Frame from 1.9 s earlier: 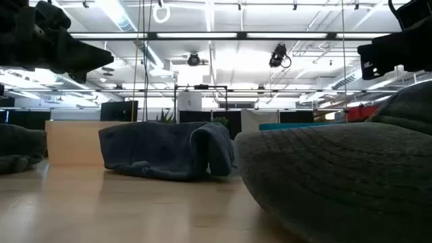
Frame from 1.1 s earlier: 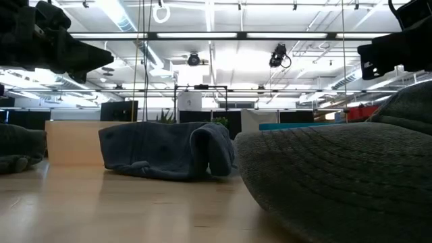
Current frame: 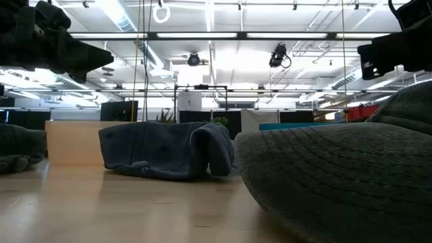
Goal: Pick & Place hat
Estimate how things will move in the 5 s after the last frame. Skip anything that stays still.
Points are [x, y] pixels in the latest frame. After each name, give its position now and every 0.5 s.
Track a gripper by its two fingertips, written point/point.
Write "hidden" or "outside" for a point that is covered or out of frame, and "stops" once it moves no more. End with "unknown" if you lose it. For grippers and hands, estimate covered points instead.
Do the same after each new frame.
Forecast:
robot's left gripper: [113, 60]/[111, 56] [113, 60]/[111, 56] [113, 60]/[111, 56] [113, 60]/[111, 56] [113, 60]/[111, 56] [113, 60]/[111, 56] [113, 60]/[111, 56] [113, 60]/[110, 56] [113, 60]/[110, 56] [113, 52]/[111, 48] [111, 29]/[110, 29]

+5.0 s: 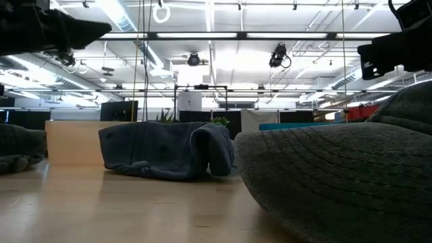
gray cap with stitched brim: [358, 171] [358, 171] [358, 171] [358, 171] [358, 171] [358, 171] [358, 171] [358, 171] [358, 171] [356, 171] [342, 173]
robot's left gripper: [111, 29]/[110, 29] [110, 26]/[108, 25] [111, 28]/[110, 27] [112, 33]/[109, 30] [112, 31]/[108, 22] [112, 30]/[110, 20] [111, 33]/[111, 23] stops
robot's right gripper: [370, 45]/[357, 52] [371, 45]/[358, 51] [371, 31]/[358, 40] [368, 28]/[356, 38] [356, 9]/[347, 19] outside outside/[381, 9] outside outside outside outside

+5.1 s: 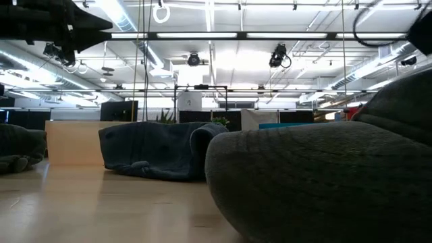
dark blue cap: hidden hidden hidden [361, 47] [320, 75] [306, 98] [303, 118] [300, 134] stops
robot's right gripper: outside outside outside [390, 30]/[389, 31] [293, 56]/[293, 56] [285, 92]/[285, 92] [290, 124]/[289, 123] [293, 124]/[286, 120] [280, 82]/[276, 79] [251, 67]/[257, 72] [226, 58]/[235, 70]

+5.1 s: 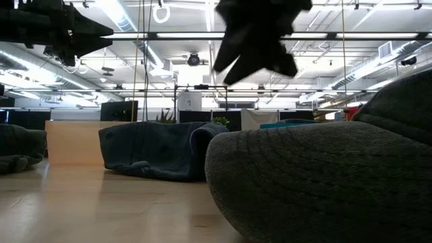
blue cap: [169, 151] [169, 151] [175, 151] [186, 149] [193, 148] [199, 147] [262, 84] [316, 96] [323, 132] stops
robot's right gripper: [219, 70]/[228, 82] [212, 101]/[221, 108] [210, 137]/[218, 140] [231, 106]/[235, 108] [225, 111]/[229, 111] [237, 136]/[240, 133] [259, 63]/[259, 62] [316, 73]/[316, 73] [319, 123]/[319, 123] [324, 120]/[324, 115] [308, 75]/[309, 71]

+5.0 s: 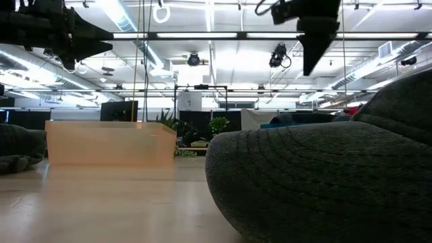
blue cap: [320, 131] [320, 131] [320, 131] [320, 131] [320, 131] [320, 131] [320, 131] [317, 131] [313, 131] [309, 131] [263, 132]
blue plastic bin: [311, 140] [311, 140] [311, 140] [311, 140] [311, 140] [311, 140] [311, 140] [308, 140] [305, 140] [301, 140] [261, 140]
robot's left gripper: [112, 46]/[113, 37] [112, 46]/[113, 37] [112, 46]/[113, 37] [112, 46]/[113, 37] [112, 46]/[113, 37] [112, 46]/[113, 37] [112, 48]/[113, 39] [112, 48]/[113, 39] [112, 49]/[113, 39] [112, 49]/[113, 39] [112, 35]/[111, 23]
robot's right gripper: [308, 75]/[309, 71] [302, 70]/[304, 67] [300, 70]/[302, 67] [278, 65]/[282, 64] [319, 69]/[317, 76] [424, 99]/[410, 99] outside outside outside outside [382, 57]/[382, 57]

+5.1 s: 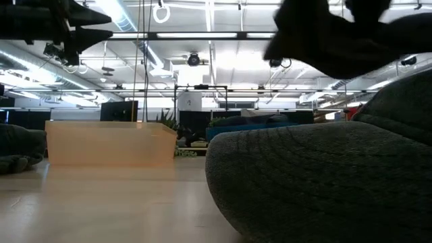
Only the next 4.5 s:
dark gray cap: [343, 42] [217, 45] [188, 84] [188, 86] [181, 89] [179, 90] [176, 90] [170, 89] [164, 88] [143, 87]
robot's left gripper: [112, 33]/[111, 21] [114, 9]/outside [149, 21]/[151, 14] [162, 60]/[166, 60] [161, 69]/[165, 71] [166, 63]/[167, 65] [175, 54]/[180, 59] [173, 74]/[176, 83] [174, 79]/[174, 79] [164, 78]/[164, 78]
robot's right gripper: [360, 45]/[360, 46] [234, 50]/[234, 50] [206, 87]/[207, 87] [205, 88]/[206, 89] [196, 89]/[197, 89] [202, 94]/[203, 94] [193, 87]/[193, 87] [191, 87]/[192, 88] [192, 87]/[194, 88] [200, 75]/[205, 76]

